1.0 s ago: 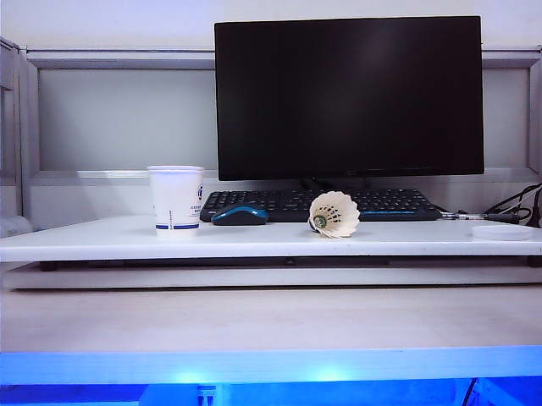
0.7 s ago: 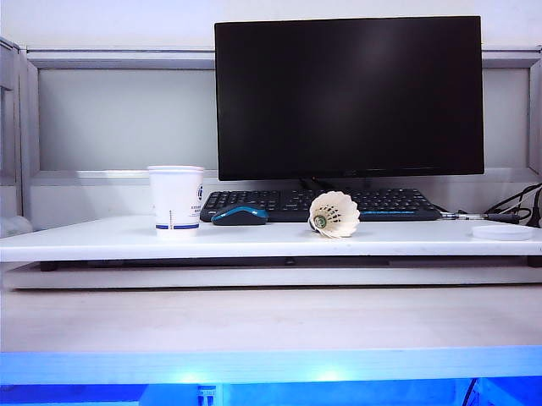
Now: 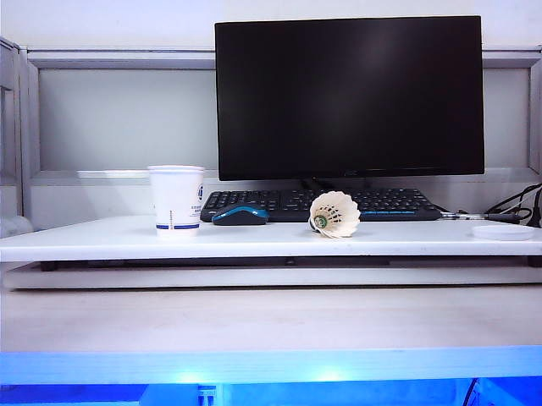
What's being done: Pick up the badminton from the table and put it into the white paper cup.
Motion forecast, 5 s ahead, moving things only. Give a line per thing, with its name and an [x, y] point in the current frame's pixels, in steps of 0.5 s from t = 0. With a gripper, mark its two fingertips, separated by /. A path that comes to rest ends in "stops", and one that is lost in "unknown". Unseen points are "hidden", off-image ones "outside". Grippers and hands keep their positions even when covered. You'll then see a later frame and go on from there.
white feather shuttlecock: [334, 214] [334, 214] [334, 214] [334, 214] [334, 214] [334, 214] [334, 214] [332, 213] [329, 206] [295, 147] [251, 126]
robot's right gripper: outside outside outside outside/[502, 33] [389, 35]/[415, 107] [329, 135]/[355, 198] [307, 139]/[329, 194] [316, 171]/[335, 214] [323, 194]/[324, 196] [299, 132]/[300, 135] [227, 93]/[228, 95]

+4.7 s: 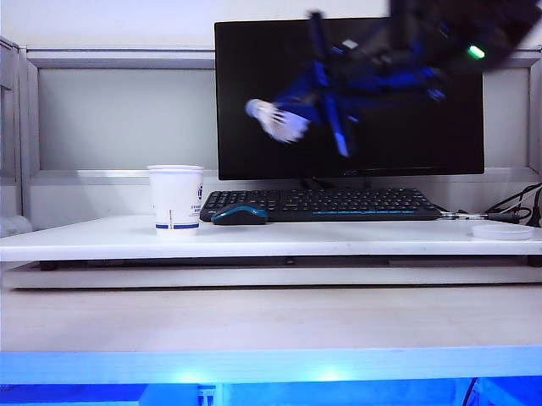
white feather shuttlecock: [279, 120] [228, 131] [218, 138] [202, 160] [186, 182] stops
robot's right gripper: [270, 101]/[271, 103] [216, 111]/[217, 113] [208, 119]/[209, 121] [202, 114]/[205, 118] [194, 95]/[206, 115] [192, 49]/[225, 98] [311, 9]/[315, 12] outside outside outside outside

